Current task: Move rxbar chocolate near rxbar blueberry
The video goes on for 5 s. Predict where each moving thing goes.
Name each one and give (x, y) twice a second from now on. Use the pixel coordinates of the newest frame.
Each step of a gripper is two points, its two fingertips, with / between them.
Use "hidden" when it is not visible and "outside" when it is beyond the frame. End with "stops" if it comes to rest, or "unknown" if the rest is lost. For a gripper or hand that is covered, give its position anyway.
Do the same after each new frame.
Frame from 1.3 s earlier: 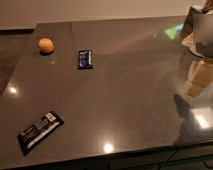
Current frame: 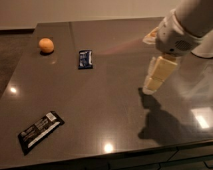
black chocolate rxbar: (40, 132) (40, 132) (40, 132) (40, 132) (40, 132) (40, 132) (40, 132) (40, 132) (40, 132) (41, 131) (48, 122)
robot gripper: (144, 41)/(147, 92) (119, 51)/(127, 102) (94, 61)/(107, 111) (73, 71)/(91, 120) (62, 78)/(81, 126) (52, 85)/(72, 133) (45, 91)/(66, 139) (40, 96)/(61, 144) (36, 105)/(55, 146) (38, 117)/(47, 138) (46, 112)/(52, 125)

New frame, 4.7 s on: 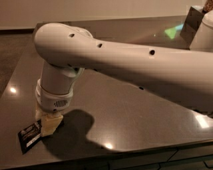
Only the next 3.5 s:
black chocolate rxbar: (41, 131) (52, 117) (63, 102) (74, 86) (85, 71) (94, 62) (98, 60) (101, 59)
robot gripper: (39, 121)/(45, 135) (50, 108)/(55, 121) (62, 94)/(66, 107) (74, 80)/(77, 91) (85, 66)/(88, 76) (94, 57)/(95, 66) (98, 56)/(99, 65) (101, 56)/(102, 64)

